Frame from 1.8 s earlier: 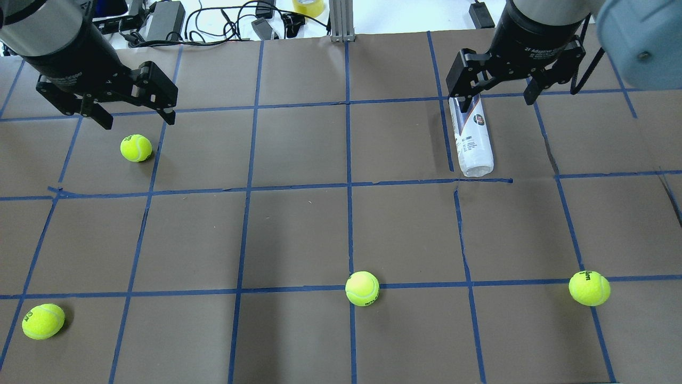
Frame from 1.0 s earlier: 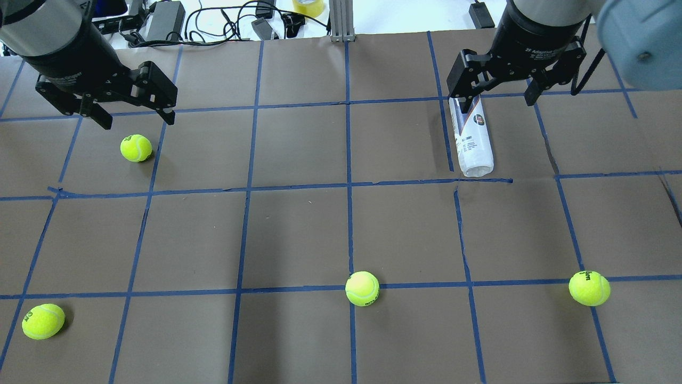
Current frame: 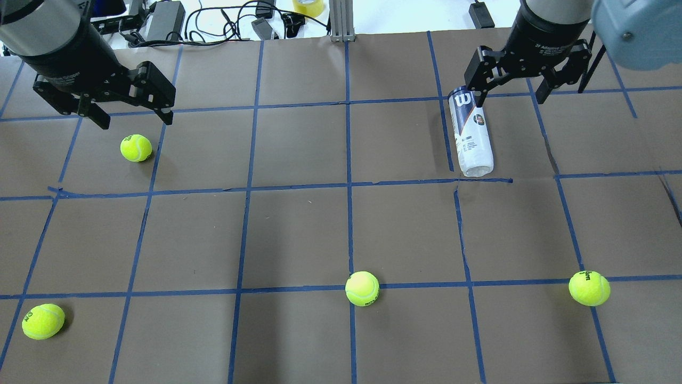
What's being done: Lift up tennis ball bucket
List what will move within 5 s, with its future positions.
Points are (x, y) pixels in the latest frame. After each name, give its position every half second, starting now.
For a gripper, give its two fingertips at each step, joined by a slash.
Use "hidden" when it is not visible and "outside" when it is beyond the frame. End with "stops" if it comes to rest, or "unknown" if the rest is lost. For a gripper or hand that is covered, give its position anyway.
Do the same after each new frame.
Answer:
white and navy tennis ball can: (470, 132) (470, 132) (470, 132) (470, 132) (470, 132) (470, 132) (471, 132) (471, 126) (450, 114) (407, 115) (356, 122)
robot's left gripper: (111, 125)/(169, 120) (111, 125)/(169, 121) (109, 125)/(167, 121) (108, 125)/(167, 121) (108, 125)/(167, 121) (109, 125)/(167, 121) (109, 126)/(167, 122) (109, 126)/(167, 122) (109, 126)/(167, 121) (107, 124)/(165, 120) (83, 122)/(143, 123)
robot's right gripper: (481, 102)/(536, 99) (481, 103)/(527, 101) (466, 114)/(505, 113) (457, 124)/(494, 124) (453, 133)/(489, 132) (452, 139)/(487, 139) (454, 141)/(483, 140) (458, 138)/(479, 137) (443, 122)/(466, 121) (380, 117)/(403, 113) (338, 129)/(364, 125)

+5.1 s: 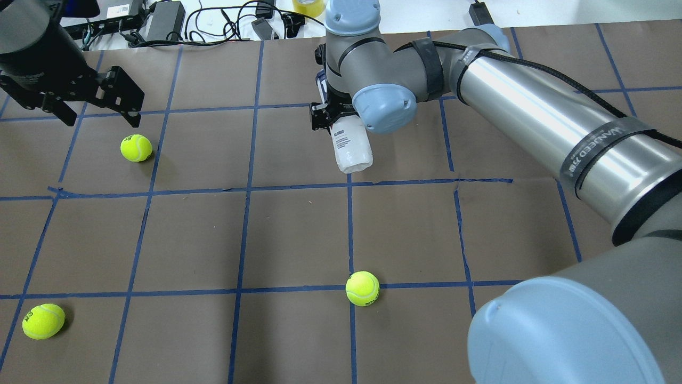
white and navy tennis ball can: (345, 124) (328, 131) (302, 141) (289, 147) (289, 152) (288, 161) (288, 167) stops
robot's left gripper: (76, 122)/(135, 122) (50, 121)/(109, 116) (47, 121)/(105, 116) (39, 122)/(98, 116) (39, 123)/(98, 117) (40, 126)/(99, 120) (40, 126)/(99, 120) (40, 127)/(98, 121) (40, 128)/(98, 122) (58, 130)/(112, 122) (114, 133)/(158, 122)
robot's right gripper: (332, 133)/(359, 128) (320, 144)/(345, 131) (297, 156)/(316, 136) (292, 164)/(302, 140) (293, 168)/(297, 141) (293, 178)/(295, 149) (296, 182)/(298, 151) (295, 183)/(298, 149) (300, 171)/(304, 134) (344, 136)/(356, 97) (426, 107)/(453, 72)

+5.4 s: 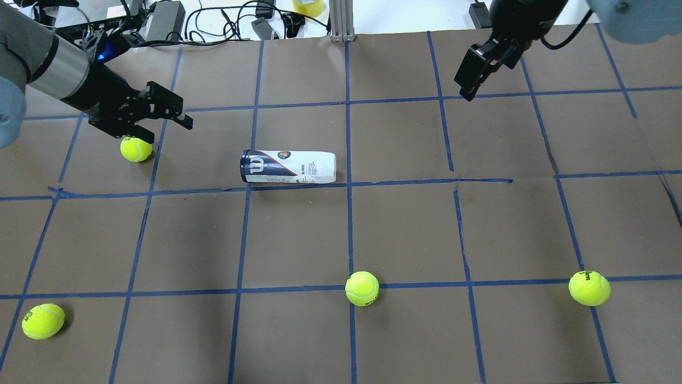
white and navy tennis ball can: (288, 167) (288, 167) (288, 167) (288, 167) (288, 167) (288, 167) (289, 166) (283, 153) (271, 135) (257, 118) (260, 113)
robot's left gripper: (156, 139)/(191, 126) (193, 146)/(220, 135) (217, 157)/(240, 147) (227, 162)/(248, 152) (239, 164)/(259, 155) (248, 168)/(267, 158) (256, 166)/(265, 162) (253, 151)/(258, 148) (253, 118)/(253, 118) (255, 97)/(255, 97) (263, 94)/(263, 94)
robot's right gripper: (468, 95)/(508, 66) (501, 86)/(559, 70) (499, 107)/(562, 105) (498, 108)/(560, 108) (489, 103)/(550, 107) stops

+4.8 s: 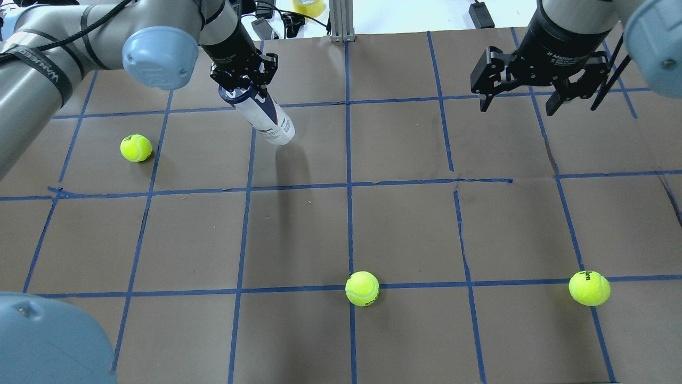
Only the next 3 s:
white and navy tennis ball can: (259, 113) (263, 115) (272, 119) stops
robot's left gripper: (262, 94)/(262, 94) (269, 99)/(269, 99) (280, 107)/(280, 107) (262, 100)/(295, 101) (234, 77)/(280, 80) (173, 77)/(223, 77) (131, 109)/(183, 109)

